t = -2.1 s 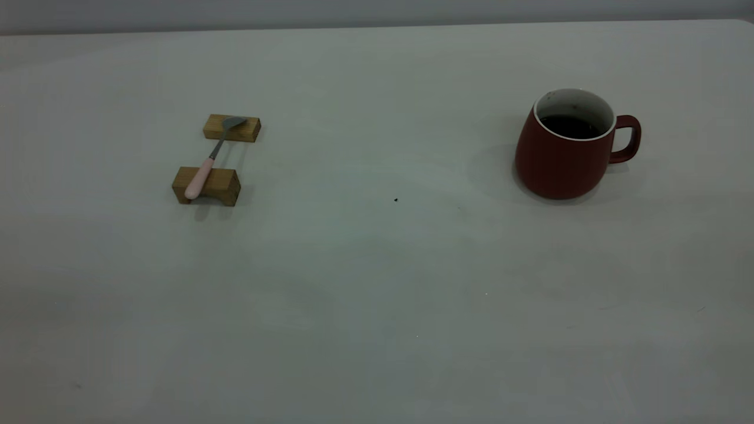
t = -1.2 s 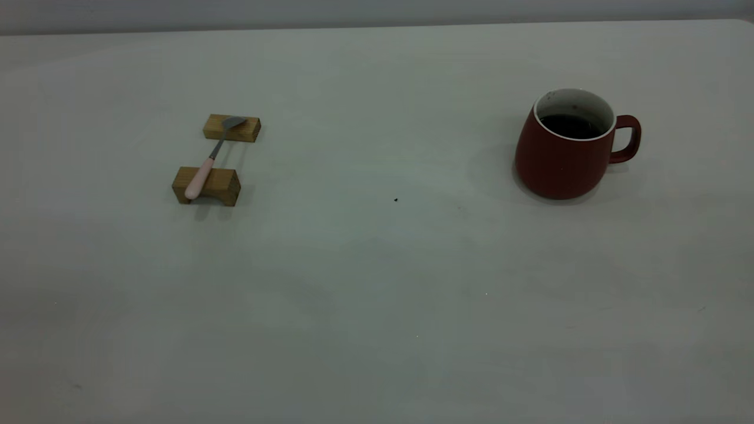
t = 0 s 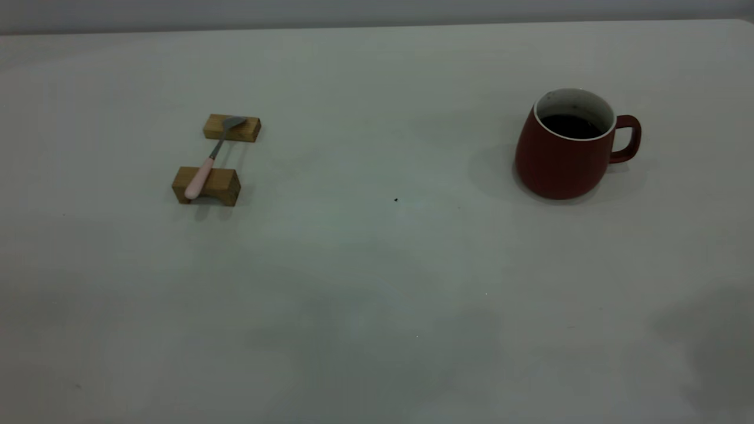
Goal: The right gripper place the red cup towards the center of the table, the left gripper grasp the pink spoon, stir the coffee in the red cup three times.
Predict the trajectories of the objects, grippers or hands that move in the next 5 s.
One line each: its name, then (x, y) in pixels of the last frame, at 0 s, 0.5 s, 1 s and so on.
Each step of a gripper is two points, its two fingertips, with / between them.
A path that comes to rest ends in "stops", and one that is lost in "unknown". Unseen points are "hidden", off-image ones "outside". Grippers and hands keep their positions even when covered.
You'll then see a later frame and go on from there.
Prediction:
red cup: (571, 145) (571, 145) (571, 145) (571, 144) (539, 144) (477, 150) (429, 157) (415, 160) stops
robot's right gripper: outside outside (668, 132)/(672, 86) (635, 144)/(629, 101) (586, 164)/(578, 121) (509, 170)/(507, 129) (462, 172)/(465, 133) (454, 171)/(462, 135) (512, 33)/(535, 13) outside outside

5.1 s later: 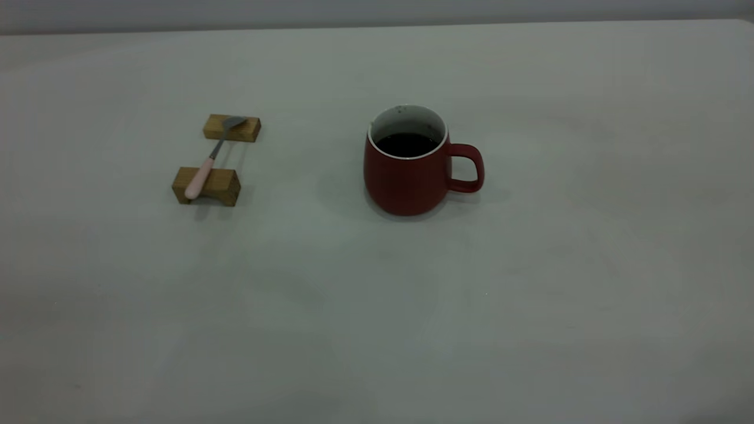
pink-handled spoon: (214, 158) (214, 158) (214, 158) (214, 158) (214, 158) (214, 158) (214, 158) (214, 158) (214, 158) (214, 157) (234, 127)
robot's left gripper: outside outside outside outside outside outside outside/(10, 39) (98, 129)/(163, 127) (149, 172)/(205, 172) (173, 190)/(217, 191) (190, 187)/(205, 187)

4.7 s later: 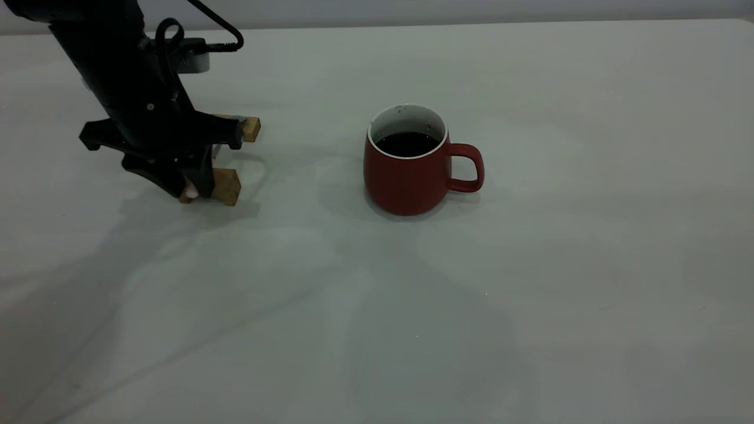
pink-handled spoon: (213, 157) (250, 104) (328, 44) (409, 25) (416, 78) (401, 107) (422, 126) (424, 123) stops
robot's left gripper: (181, 191)/(211, 191) (195, 149)/(211, 146) outside outside (436, 35)/(435, 24) (423, 76)/(422, 63) (437, 86)/(435, 78) (426, 72)/(424, 61) (429, 92)/(428, 82) (445, 73)/(444, 62) (428, 96)/(429, 83)

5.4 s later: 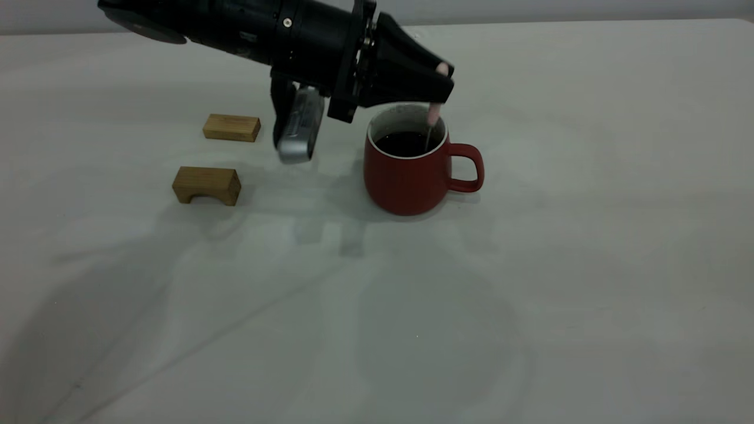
pink-handled spoon: (431, 127) (416, 120) (415, 135) (416, 156) stops
robot's left gripper: (449, 93)/(449, 82) (431, 84)/(430, 73) (434, 97)/(435, 81) (417, 108)/(430, 79) outside outside outside outside outside outside outside

